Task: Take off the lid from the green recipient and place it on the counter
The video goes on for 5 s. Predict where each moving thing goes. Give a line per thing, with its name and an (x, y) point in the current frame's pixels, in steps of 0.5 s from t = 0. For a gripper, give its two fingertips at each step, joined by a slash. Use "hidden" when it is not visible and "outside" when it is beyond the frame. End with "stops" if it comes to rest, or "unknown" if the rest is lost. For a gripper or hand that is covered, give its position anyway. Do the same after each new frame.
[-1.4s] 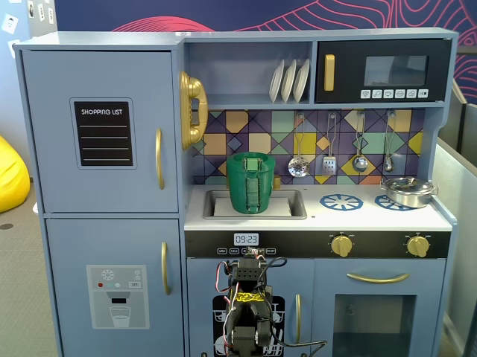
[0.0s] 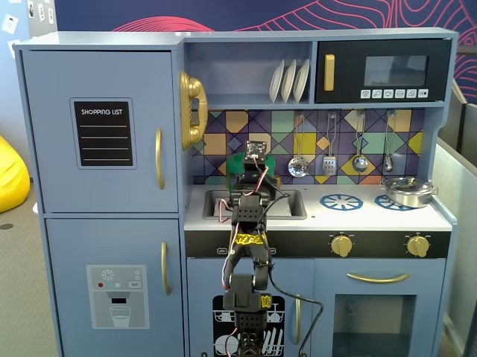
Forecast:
green plastic lid: (251, 161) (251, 161) (251, 161) (251, 161) (250, 159) (274, 164) (314, 172) (331, 182) (334, 193) (336, 204) (336, 206)
black robot gripper: (265, 177)/(247, 177) (266, 169)/(246, 169) (264, 164)/(246, 164) (259, 162)/(246, 163) (258, 159)/(245, 161) (279, 165)/(266, 166) (316, 176)/(303, 177) (332, 185)/(318, 186) (334, 194)/(320, 195) (337, 202)/(321, 204) (296, 220)/(283, 220)

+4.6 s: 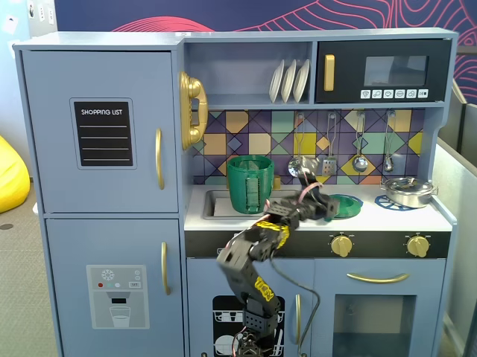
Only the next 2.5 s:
black robot gripper: (338, 204)/(321, 206) (289, 232)/(277, 232) (261, 269)/(254, 269) (254, 270)/(248, 270) stops

